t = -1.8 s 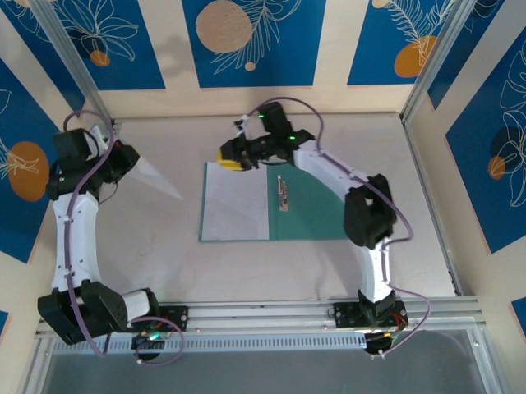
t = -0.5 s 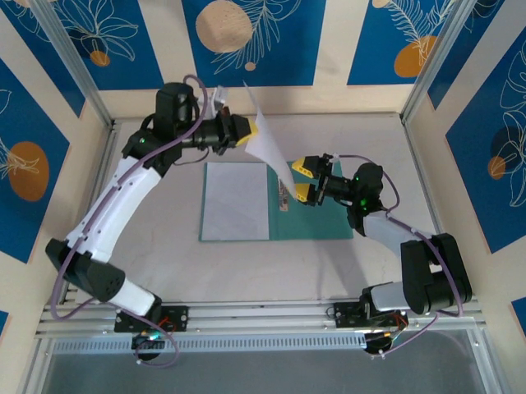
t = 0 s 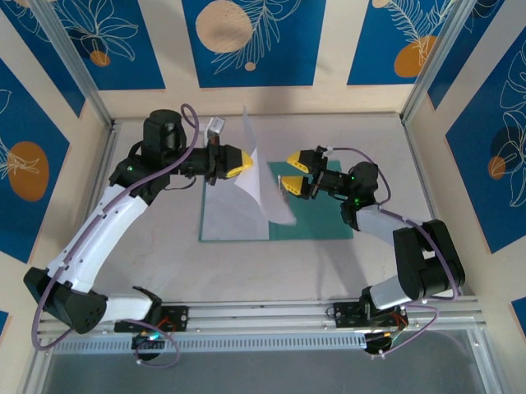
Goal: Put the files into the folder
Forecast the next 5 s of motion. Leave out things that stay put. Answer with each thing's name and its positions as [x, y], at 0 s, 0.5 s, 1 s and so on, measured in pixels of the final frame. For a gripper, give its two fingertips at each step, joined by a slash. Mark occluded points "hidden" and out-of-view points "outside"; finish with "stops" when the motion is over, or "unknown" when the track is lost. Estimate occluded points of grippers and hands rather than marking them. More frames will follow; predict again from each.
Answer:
white paper sheet: [261, 177] [266, 164] [271, 155] [275, 164] [280, 173] [280, 179] [275, 179] [280, 175] [292, 169] [304, 168] [302, 180]
robot's left gripper: [252, 164]/[253, 164] [258, 151]/[258, 151] [268, 132]/[268, 132] [277, 149]/[277, 149] [260, 159]/[260, 159] [249, 168]/[249, 168] [245, 165]/[245, 165] [245, 170]/[245, 170] [224, 177]/[235, 167] [224, 202]/[239, 194] [225, 206]/[239, 199]
robot's right gripper: [288, 159]/[282, 177] [285, 168]/[281, 186] [290, 172]/[284, 193] [296, 160]/[286, 181] [304, 154]/[293, 173] [301, 160]/[292, 179] [299, 164]/[292, 182] [296, 176]/[296, 178] [319, 147]/[320, 148] [301, 157]/[301, 157] [317, 175]/[317, 175]

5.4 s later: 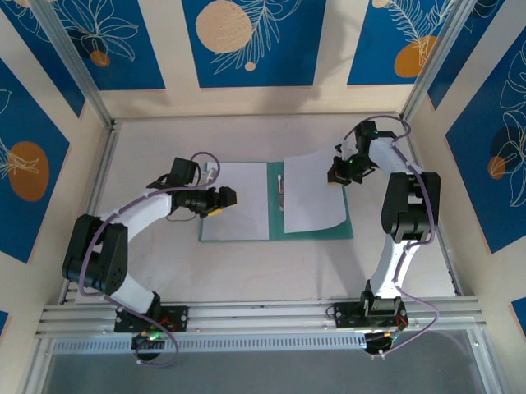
robot's left gripper: [222, 209]/[237, 202] [221, 211]/[236, 205] [220, 213]/[235, 206] [220, 214]/[235, 208] [220, 214]/[235, 208] [220, 214]/[235, 208] [220, 214]/[235, 208] [222, 205]/[238, 200] [248, 173]/[265, 172] [267, 164]/[282, 165] [274, 164]/[288, 165]
robot's right gripper: [329, 183]/[329, 183] [331, 185]/[332, 185] [328, 185]/[328, 185] [326, 186]/[327, 186] [326, 188]/[327, 188] [325, 187]/[328, 189] [320, 180]/[338, 186] [325, 170]/[346, 175] [311, 182]/[329, 190] [303, 191]/[320, 200] [295, 196]/[313, 203]

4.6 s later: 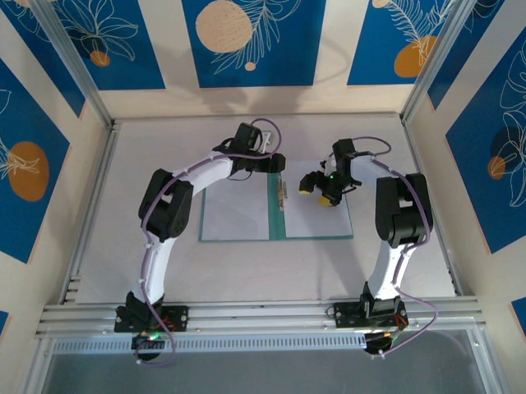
robot's left gripper: [269, 164]/[285, 165] [274, 166]/[289, 167] [281, 168]/[294, 169] [282, 169]/[297, 170] [282, 172]/[297, 174] [284, 174]/[298, 175] [285, 176]/[298, 175] [286, 174]/[298, 173] [286, 179]/[295, 177] [271, 184]/[280, 181] [224, 189]/[238, 186]
robot's right gripper: [301, 192]/[318, 201] [295, 196]/[312, 204] [295, 189]/[313, 197] [296, 183]/[314, 191] [297, 182]/[314, 190] [297, 183]/[315, 191] [300, 184]/[317, 192] [302, 184]/[319, 193] [303, 185]/[320, 194] [290, 188]/[307, 196] [266, 196]/[283, 199]

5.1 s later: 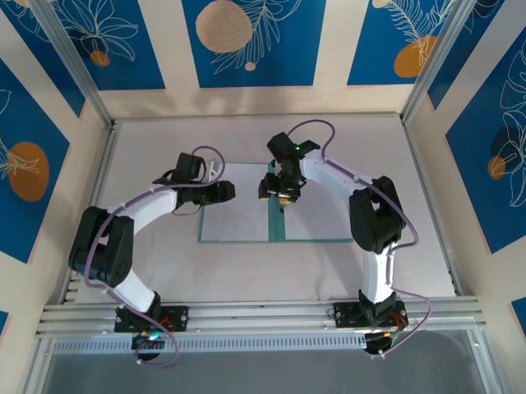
robot's left gripper: [221, 196]/[235, 194] [218, 206]/[232, 203] [218, 207]/[232, 204] stops
robot's right gripper: [265, 198]/[281, 200] [270, 197]/[286, 198] [274, 199]/[282, 199] [274, 197]/[281, 198] [277, 200]/[282, 200] [277, 198]/[283, 198] [279, 199]/[283, 199] [278, 197]/[285, 197] [279, 197]/[284, 197] [279, 197]/[283, 197] [281, 201]/[284, 201]

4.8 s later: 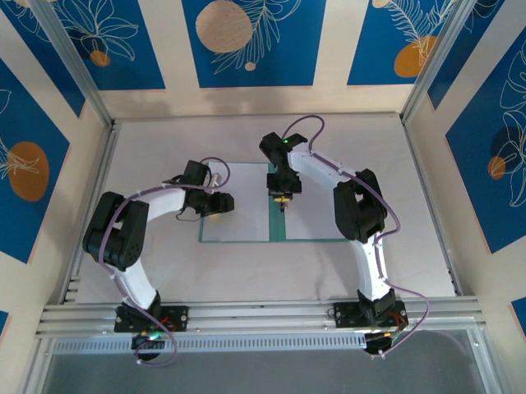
robot's left gripper: [220, 211]/[233, 208] [221, 210]/[234, 208] [222, 210]/[234, 208] [222, 210]/[235, 208] [222, 209]/[235, 207] [223, 209]/[235, 207] [223, 209]/[235, 207] [223, 209]/[235, 207] [223, 209]/[235, 207] [223, 209]/[235, 207] [207, 205]/[230, 202]
robot's right gripper: [280, 199]/[284, 199] [283, 203]/[285, 203] [284, 205]/[286, 205] [285, 207]/[287, 207] [285, 209]/[288, 209] [285, 210]/[289, 210] [285, 211]/[289, 211] [284, 211]/[288, 211] [283, 210]/[288, 210] [284, 206]/[290, 206] [292, 196]/[298, 197]

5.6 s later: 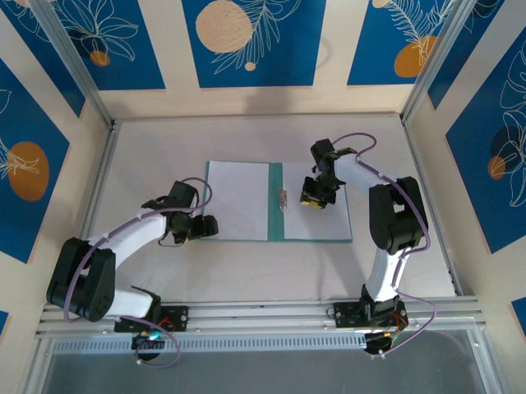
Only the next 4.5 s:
white paper sheet: [316, 200] [316, 200] [316, 200] [319, 198] [307, 194] [284, 190] [261, 185] [269, 190] hidden hidden
green folder with metal clip: [276, 202] [276, 202] [277, 201] [280, 199] [274, 193] [259, 186] [244, 179] [257, 182] [262, 186] [266, 190]
robot's left gripper: [192, 236]/[213, 231] [196, 238]/[215, 232] [198, 239]/[214, 233] [204, 236]/[213, 231] [214, 218]/[216, 217] [199, 196]/[199, 196] [194, 187]/[194, 187] [235, 181]/[235, 181] [273, 199]/[279, 201] [266, 184]/[288, 190]
robot's right gripper: [305, 204]/[312, 206] [304, 207]/[311, 209] [304, 207]/[312, 209] [304, 209]/[311, 211] [304, 208]/[311, 211] [307, 183]/[314, 186] [314, 175]/[321, 179] [318, 177]/[325, 182] [323, 175]/[329, 180] [319, 174]/[329, 181]

